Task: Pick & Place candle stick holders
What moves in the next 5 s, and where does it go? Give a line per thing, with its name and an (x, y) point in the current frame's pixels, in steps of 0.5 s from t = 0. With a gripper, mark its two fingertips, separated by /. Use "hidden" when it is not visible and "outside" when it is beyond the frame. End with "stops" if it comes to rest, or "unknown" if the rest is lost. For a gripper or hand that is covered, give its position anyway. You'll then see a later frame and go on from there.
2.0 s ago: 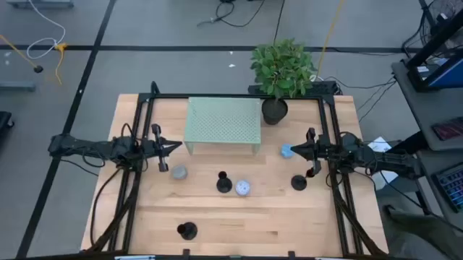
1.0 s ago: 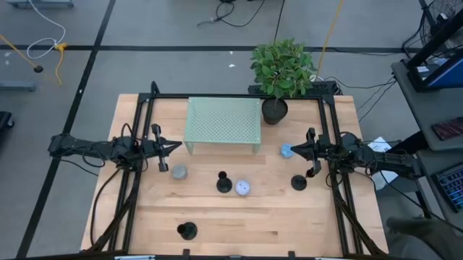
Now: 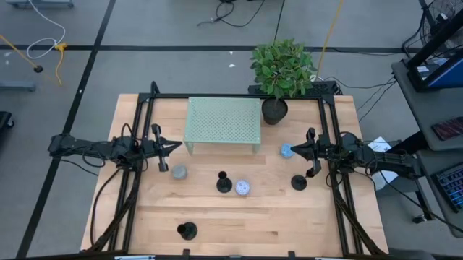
robot's left gripper: (182, 143)/(182, 144) (182, 143)/(182, 144) (182, 143)/(182, 144) (182, 143)/(182, 144) (182, 143)/(182, 144) (182, 143)/(182, 144) (182, 143)/(182, 144) (182, 143)/(182, 144) (182, 145)/(182, 145) (185, 146)/(185, 152) (189, 154)/(187, 164)
robot's right gripper: (290, 151)/(290, 151) (290, 151)/(290, 151) (290, 151)/(290, 151) (290, 151)/(290, 151) (290, 151)/(290, 151) (290, 151)/(290, 151) (290, 151)/(290, 151) (290, 151)/(290, 151) (291, 148)/(291, 148) (292, 150)/(292, 145) (292, 149)/(292, 140)

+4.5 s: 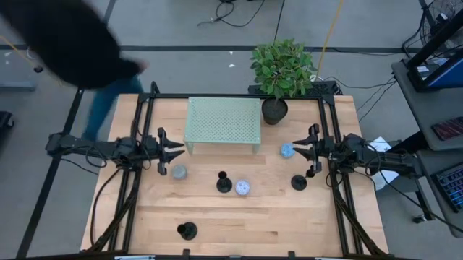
black candlestick holder: (302, 179) (302, 179) (302, 179) (302, 179) (302, 179) (302, 179) (302, 179) (287, 177) (271, 175) (258, 171) (251, 167)
robot's left gripper: (185, 146)/(185, 152) (189, 154)/(187, 164) (193, 159)/(192, 169) (193, 157)/(191, 168) (191, 155)/(190, 166) (191, 149)/(191, 161) stops
robot's right gripper: (292, 150)/(292, 145) (292, 149)/(292, 140) (296, 176)/(291, 167) (304, 187)/(296, 178) (305, 186)/(297, 176) (306, 182)/(297, 173) (302, 185)/(294, 177) (299, 183)/(296, 179) (296, 153)/(294, 148) (284, 156)/(283, 152) (267, 164)/(265, 152)

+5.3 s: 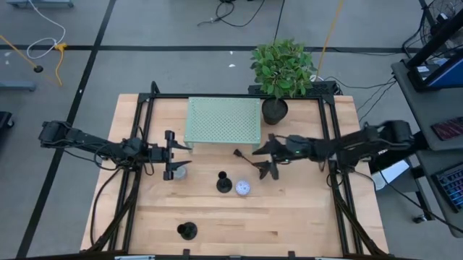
black candlestick holder: (252, 165) (253, 164) (256, 164) (262, 165) (266, 163) (266, 162) (267, 162) (268, 163) (267, 161) (255, 145) (244, 117)
robot's right gripper: (252, 163)/(252, 153) (254, 166)/(255, 157) (261, 169)/(263, 161) (268, 180)/(270, 172) (265, 166)/(268, 158) (266, 164)/(269, 156) (268, 165)/(270, 161) (270, 164)/(270, 164) (270, 166)/(270, 165) (253, 143)/(253, 142) (240, 119)/(240, 118)

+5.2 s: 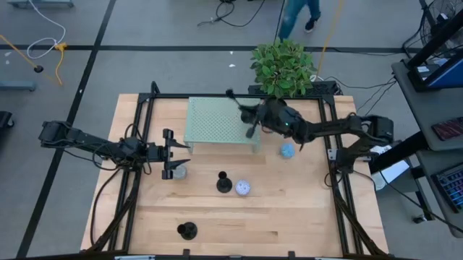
black candlestick holder: (241, 106) (242, 97) (247, 100) stops
robot's left gripper: (190, 148)/(190, 159) (190, 148)/(190, 160) (190, 148)/(190, 160) (190, 148)/(190, 160) (190, 148)/(190, 160) (191, 152)/(190, 164) (192, 155)/(190, 166) (209, 162)/(207, 173) (216, 169)/(215, 179) (226, 177)/(224, 185) (227, 179)/(226, 180)
robot's right gripper: (239, 107)/(239, 106) (241, 97)/(241, 97) (242, 95)/(243, 95) (241, 98)/(244, 96) (241, 99)/(244, 96) (240, 102)/(247, 95) (247, 111)/(253, 102) (255, 126)/(260, 117) (253, 135)/(257, 125) (254, 136)/(257, 126) (257, 140)/(261, 131)

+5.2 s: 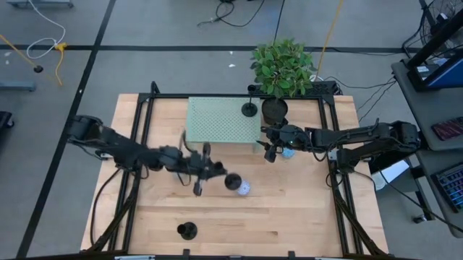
black candlestick holder: (229, 176) (225, 124) (224, 102) stops
robot's left gripper: (227, 170)/(227, 171) (225, 109)/(225, 110) (225, 96)/(225, 96) (224, 94)/(225, 96) (220, 95)/(224, 100) (201, 118)/(203, 127) (188, 172)/(183, 181) (187, 201)/(180, 208) (189, 218)/(181, 225) (190, 226)/(183, 233) (191, 226)/(186, 232)

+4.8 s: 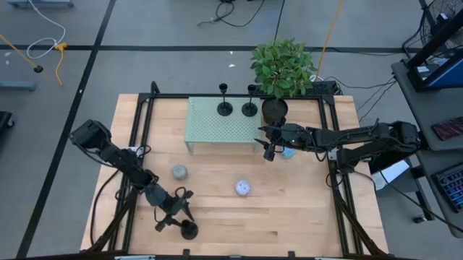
black candlestick holder: (189, 230) (191, 230) (192, 235) (192, 235) (192, 235) (192, 235) (192, 235) (200, 226) (208, 168) (200, 121) (200, 106)
robot's left gripper: (193, 222)/(187, 230) (189, 229)/(189, 229) (195, 221)/(194, 222) (190, 225)/(186, 229) (191, 229)/(187, 234) (192, 233)/(188, 238) (195, 236)/(192, 239) (201, 227)/(201, 228) (211, 166)/(211, 167) (202, 118)/(202, 118) (200, 103)/(201, 103)

